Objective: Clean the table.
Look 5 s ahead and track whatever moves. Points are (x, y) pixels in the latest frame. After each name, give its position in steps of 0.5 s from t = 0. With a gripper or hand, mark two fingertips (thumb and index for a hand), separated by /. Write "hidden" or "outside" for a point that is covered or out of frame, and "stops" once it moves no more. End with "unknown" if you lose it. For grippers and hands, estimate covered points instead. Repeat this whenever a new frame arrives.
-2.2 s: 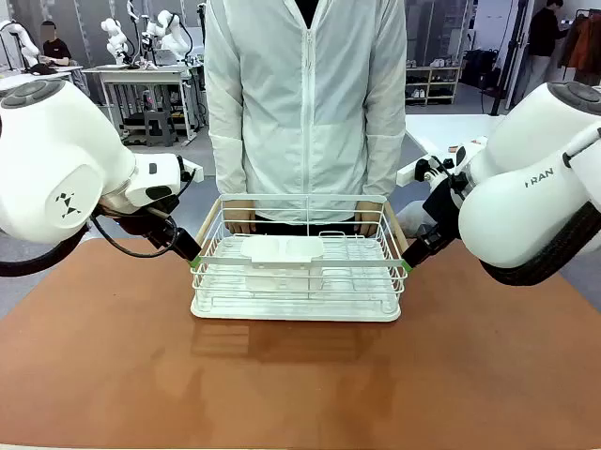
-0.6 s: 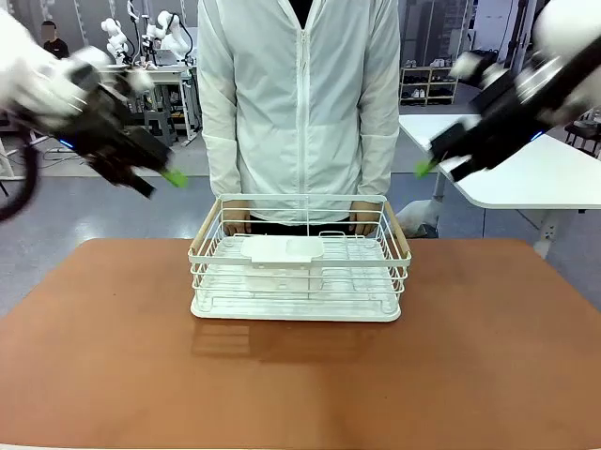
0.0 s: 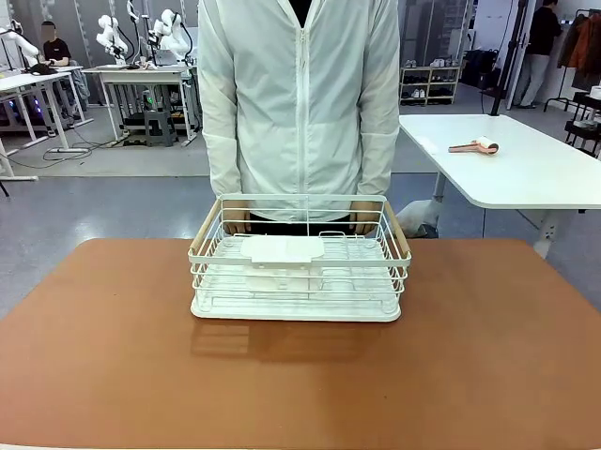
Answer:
lint roller with pink handle: (477, 146) (477, 146) (477, 146) (477, 146) (477, 146) (478, 146) (469, 139) (432, 134) (309, 143) (229, 141) (200, 129)
hand on the left: (249, 231)/(242, 235) (247, 231)/(240, 235) (255, 234)/(248, 242) (282, 233)/(274, 242) (345, 218)/(337, 228) (366, 207)/(356, 216) (358, 198)/(349, 206) (352, 174)/(345, 183) (293, 136)/(286, 146) (228, 129)/(219, 138) (195, 130)/(188, 141)
hand on the right: (351, 229)/(358, 235) (347, 226)/(351, 233) (344, 202)/(349, 207) (388, 166)/(394, 171) (435, 144)/(444, 147) (449, 145)/(462, 145) (446, 136)/(454, 141) (421, 124)/(424, 135) (319, 118)/(321, 131) (263, 115)/(256, 131) (269, 120)/(258, 131)

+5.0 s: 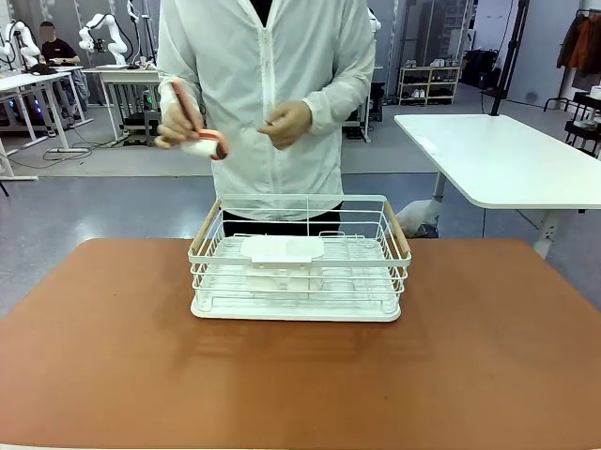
lint roller with pink handle: (200, 129) (122, 135) (126, 140) (130, 144) (120, 148) (107, 149) (106, 151) (104, 153) (102, 155) (99, 156) (97, 157)
hand on the left: (195, 130)/(188, 141) (117, 125)/(98, 142) (121, 127)/(101, 138) (125, 131)/(106, 141) (113, 135)/(94, 143) (99, 135)/(78, 143) (97, 137)/(77, 145) (96, 139)/(76, 146) (94, 141)/(74, 148) (90, 143)/(71, 149) (76, 138)/(66, 158)
hand on the right: (269, 120)/(258, 131) (367, 222)/(372, 230) (390, 220)/(394, 227) (383, 222)/(387, 230) (364, 226)/(367, 234) (348, 229)/(355, 235) stops
robot's left gripper: outside outside outside (14, 112)/outside (42, 104)/(21, 151) (64, 100)/(48, 148) (71, 110)/(57, 159) (77, 123)/(64, 168) (80, 134)/(72, 162) (77, 148)/(76, 150) (76, 143)/(72, 153)

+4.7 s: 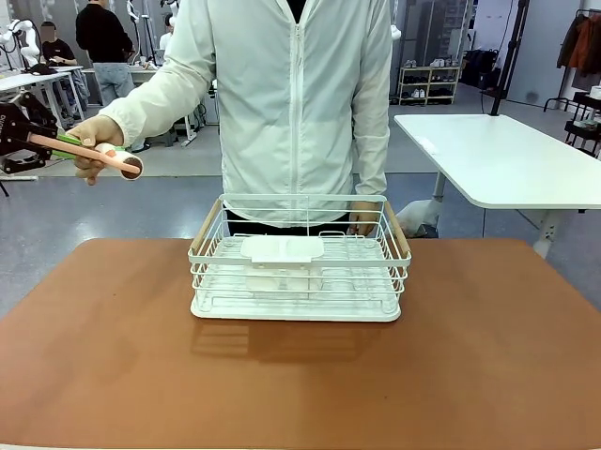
white wire dish rack: (300, 262) (300, 262) (300, 262) (300, 262) (300, 262) (300, 262) (301, 255) (302, 233) (304, 190) (297, 170) (284, 163)
lint roller with pink handle: (97, 157) (97, 157) (97, 157) (97, 157) (97, 157) (97, 157) (97, 157) (97, 157) (97, 157) (109, 174) (129, 202)
hand on the left: (88, 143)/(69, 149) (69, 134)/(63, 164) (119, 166)/(113, 188) (169, 198)/(162, 212) (208, 224)/(201, 234) (204, 226)/(194, 244) (217, 226)/(198, 240) (229, 214)/(206, 221) (233, 184)/(213, 188) (228, 169)/(210, 172) (218, 163)/(201, 168)
hand on the right: (349, 230)/(356, 236) (347, 230)/(354, 236) (352, 229)/(358, 236) (358, 229)/(363, 236) (367, 229)/(372, 238) (393, 228)/(402, 249) (384, 228)/(401, 242) (374, 215)/(396, 221) (376, 184)/(396, 186) (367, 168)/(384, 170) (349, 163)/(365, 166)
robot's left gripper: (77, 144)/(73, 154) (76, 144)/(73, 154) (76, 144)/(73, 154) (76, 144)/(73, 154) (76, 144)/(73, 154) (76, 144)/(73, 154) (76, 144)/(73, 154) (76, 144)/(73, 154) (76, 144)/(73, 154) (76, 144)/(73, 154) (83, 162)/(75, 169)

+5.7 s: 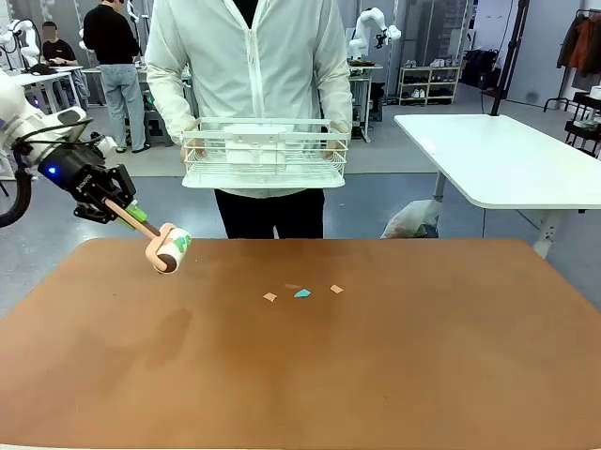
white wire dish rack: (265, 155) (273, 149) (288, 151) (295, 152) (294, 153) stops
lint roller with pink handle: (158, 242) (160, 247) (183, 254) (208, 268) (229, 280) (258, 282) (304, 283) (350, 284) (319, 256) (160, 200) (74, 205)
blue paper scrap: (302, 293) (302, 293) (302, 293) (302, 293) (302, 293) (308, 293) (334, 289) (361, 286) (333, 256) (178, 208) (93, 214)
hand on the left: (203, 155)/(188, 162) (214, 149)/(198, 154) (229, 148)/(214, 154) (236, 150)/(220, 156) (235, 150)/(219, 156) (232, 148)/(217, 156) stops
hand on the right: (325, 156)/(339, 161) (337, 152)/(350, 163) (351, 154)/(364, 162) stops
robot's left gripper: (144, 222)/(138, 228) (147, 227)/(141, 233) (172, 235)/(165, 239) (196, 248)/(190, 252) (216, 261)/(210, 265) (245, 264)/(238, 268) (300, 266)/(293, 270) (348, 267)/(341, 271) (338, 230)/(330, 234) (172, 166)/(164, 167) (58, 185)/(47, 184)

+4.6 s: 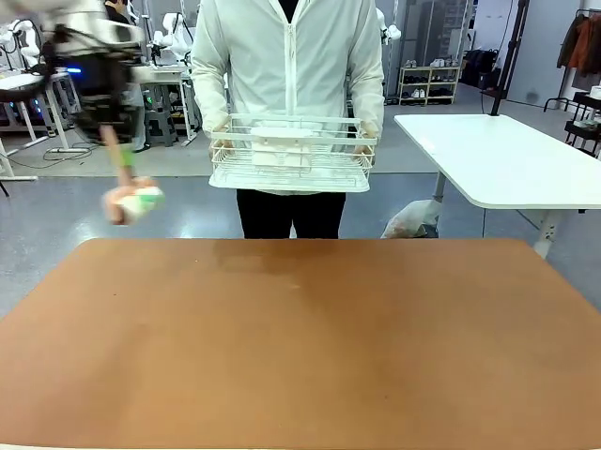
white wire dish rack: (291, 155) (290, 155) (285, 159) (279, 167) (287, 191) (300, 228) (306, 261) stops
lint roller with pink handle: (128, 188) (61, 209) (56, 201) (57, 201) (57, 202) (57, 202) (57, 202) (60, 201) (71, 198) (82, 196) (110, 195)
blue paper scrap: (147, 198) (80, 218) (77, 211) (78, 211) (78, 212) (78, 212) (78, 212) (80, 211) (91, 209) (102, 207) (109, 205)
hand on the left: (230, 148)/(215, 157) (228, 150)/(213, 158) (224, 156)/(208, 166) (211, 160)/(199, 176) (212, 178)/(201, 193) (215, 205)/(201, 216) (207, 228)/(195, 238) (199, 234)/(191, 236) (221, 234)/(213, 237) (244, 234)/(236, 239) (224, 229)/(216, 235)
hand on the right: (354, 156)/(367, 164) (353, 154)/(366, 163) (349, 157)/(362, 167) (339, 162)/(354, 173) (353, 181)/(368, 189) (377, 214)/(392, 219) (397, 244)/(412, 247) (412, 243)/(420, 246) (388, 239)/(395, 243) (363, 235)/(370, 240) (326, 229)/(332, 236)
robot's left gripper: (123, 165)/(114, 165) (59, 187)/(49, 186) (55, 178)/(45, 177) (56, 179)/(46, 178) (56, 179)/(46, 178) (56, 179)/(46, 178) (56, 179)/(46, 178) (56, 179)/(46, 178) (56, 179)/(46, 178) (57, 180)/(47, 179) (110, 172)/(100, 174)

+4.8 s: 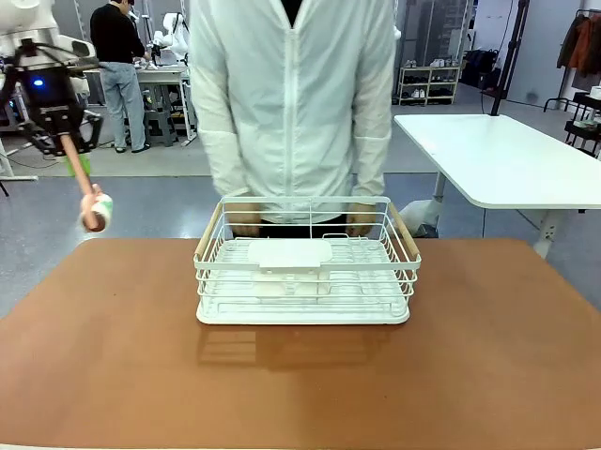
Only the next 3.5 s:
lint roller with pink handle: (89, 194) (132, 199) (135, 217) (129, 248) (128, 253) (126, 261) (126, 268) (126, 268)
hand on the left: (257, 234)/(250, 240) (200, 225)/(193, 232) (239, 233)/(233, 239) (249, 232)/(244, 238) stops
hand on the right: (348, 233)/(355, 238) (310, 226)/(315, 234) (338, 227)/(345, 233) (354, 224)/(359, 231) (351, 227)/(356, 234) (347, 226)/(353, 233) stops
robot's left gripper: (86, 174)/(75, 175) (127, 179)/(121, 184) (128, 201)/(125, 207) (121, 232)/(117, 238) (126, 227)/(111, 250) (112, 228)/(97, 252) (101, 219)/(86, 245) (100, 214)/(84, 239)

